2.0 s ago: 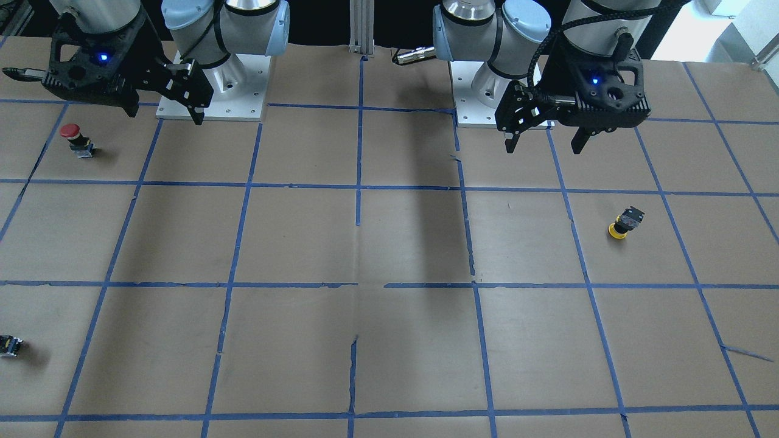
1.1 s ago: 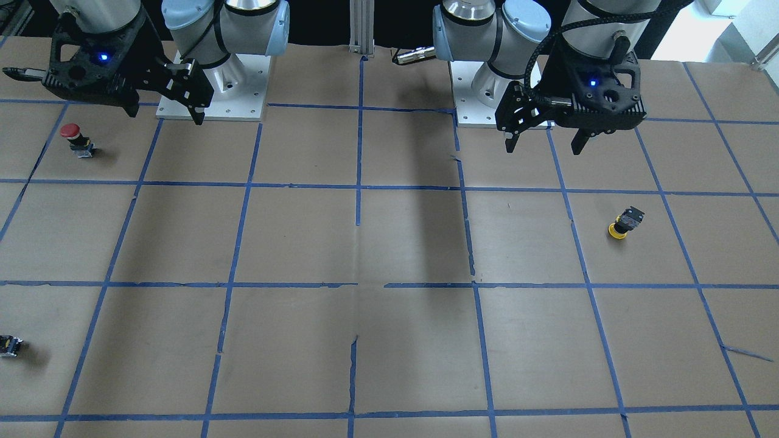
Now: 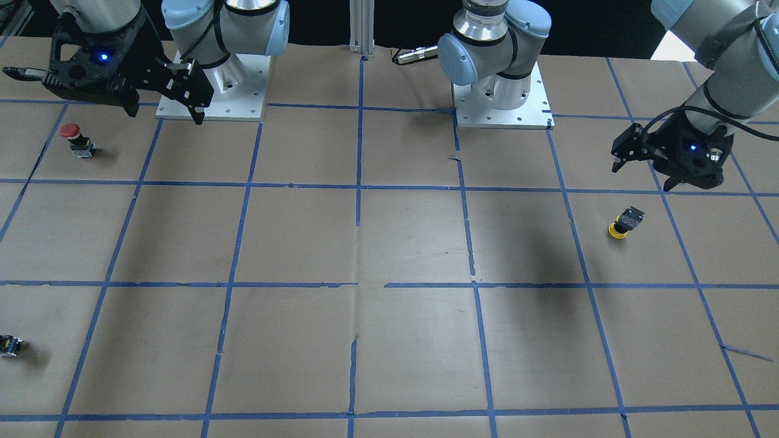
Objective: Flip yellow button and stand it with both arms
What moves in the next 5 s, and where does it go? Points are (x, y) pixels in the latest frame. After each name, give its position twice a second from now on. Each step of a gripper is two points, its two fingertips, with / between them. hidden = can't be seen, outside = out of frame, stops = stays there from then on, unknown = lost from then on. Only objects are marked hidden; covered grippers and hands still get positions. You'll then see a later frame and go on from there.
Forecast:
yellow push button: (626, 223) (626, 223) (626, 223) (626, 223) (626, 223) (626, 223) (626, 223) (580, 207) (521, 187) (463, 168) (424, 140)
robot's left gripper: (662, 186)/(615, 169) (657, 212)/(615, 194) (658, 227)/(618, 209) (650, 229)/(612, 211) (646, 226)/(608, 209) (639, 225)/(609, 212) (638, 224)/(620, 218) (636, 219)/(617, 212) (567, 202)/(551, 194) (486, 175)/(471, 163) (404, 132)/(390, 115)
robot's right gripper: (199, 120)/(139, 113) (200, 121)/(140, 113) (202, 121)/(142, 114) (201, 121)/(141, 114) (201, 121)/(141, 114) (201, 122)/(142, 115) (202, 122)/(142, 115) (197, 130)/(137, 122) (208, 155)/(160, 137) (245, 174)/(218, 150) (269, 174)/(259, 142)

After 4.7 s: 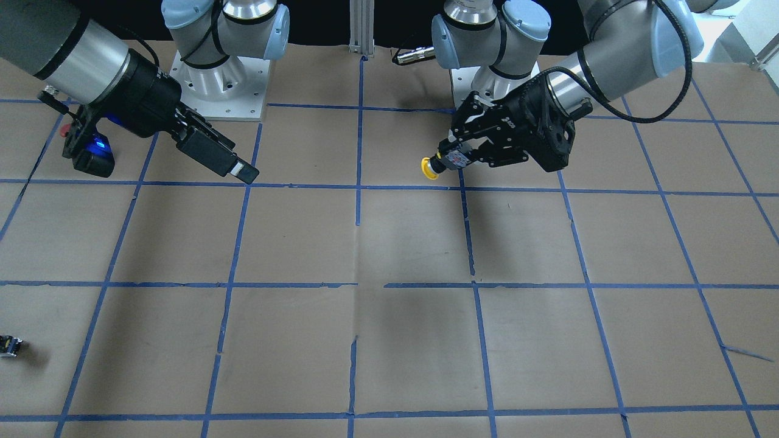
yellow push button: (446, 162) (415, 130) (384, 99) (354, 68) (350, 62) (349, 59) (348, 58) (348, 55) stops
robot's left gripper: (458, 165)/(443, 151) (387, 117)/(375, 97) (361, 84)/(354, 59) (355, 72)/(351, 46) (355, 70)/(351, 43) (355, 70)/(351, 43) (355, 68)/(351, 41) stops
robot's right gripper: (254, 175)/(233, 149) (269, 173)/(263, 138) (268, 157)/(266, 117) (282, 116)/(280, 80) (305, 93)/(300, 61) (317, 82)/(314, 52) (322, 81)/(320, 50) (325, 79)/(322, 50) (326, 71)/(324, 43) (330, 66)/(329, 41) (338, 57)/(338, 44)

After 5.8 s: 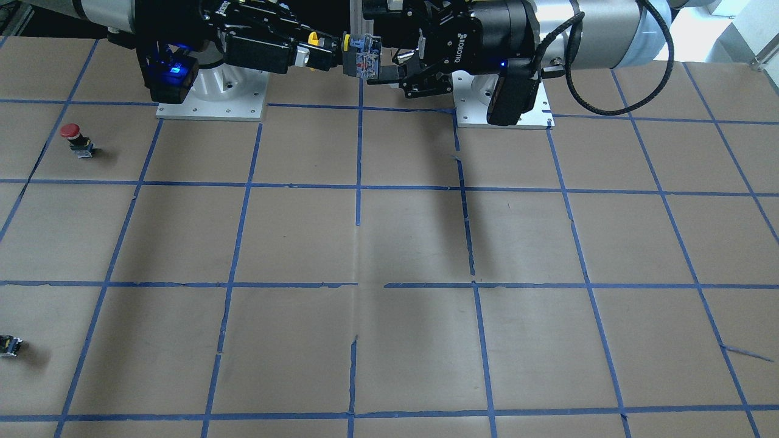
yellow push button: (346, 51) (279, 99) (218, 135) (159, 169) (110, 197) (83, 213) (56, 228) (43, 231) (33, 231) (37, 232) (43, 233)
robot's left gripper: (363, 72)/(359, 16) (381, 103)/(365, 58) (421, 145)/(390, 121) (468, 160)/(428, 151) (508, 155)/(455, 152) (549, 150)/(489, 146) (568, 161)/(508, 158) (567, 169)/(508, 166) stops
robot's right gripper: (333, 62)/(333, 49) (266, 105)/(271, 89) (202, 152)/(200, 139) (154, 180)/(141, 171) (95, 200)/(79, 189) (34, 226)/(19, 210) (43, 235)/(33, 218) (43, 236)/(36, 218) (25, 235)/(21, 216) (21, 243)/(19, 225) (33, 239)/(32, 221)

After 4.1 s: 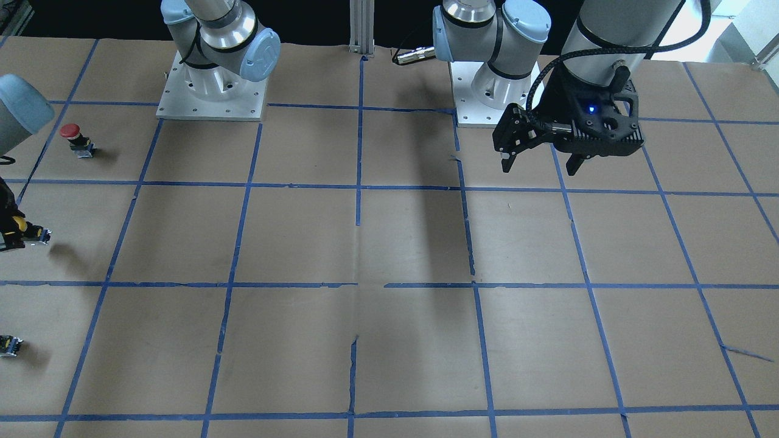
yellow push button: (32, 231) (38, 232) (45, 233) stops
robot's left gripper: (566, 171)/(507, 169) (566, 172)/(507, 169) (566, 172)/(507, 169) (567, 172)/(508, 169) (576, 170)/(516, 168) (573, 167)/(514, 165) (558, 157)/(500, 152) stops
robot's right gripper: (21, 237)/(18, 218) (26, 244)/(24, 225) (34, 238)/(33, 220) (36, 238)/(35, 220) (39, 234)/(36, 210) (16, 229)/(3, 188) (29, 215)/outside (124, 185)/(75, 159) (204, 137)/(149, 124) (211, 137)/(152, 131) (208, 142)/(149, 136)

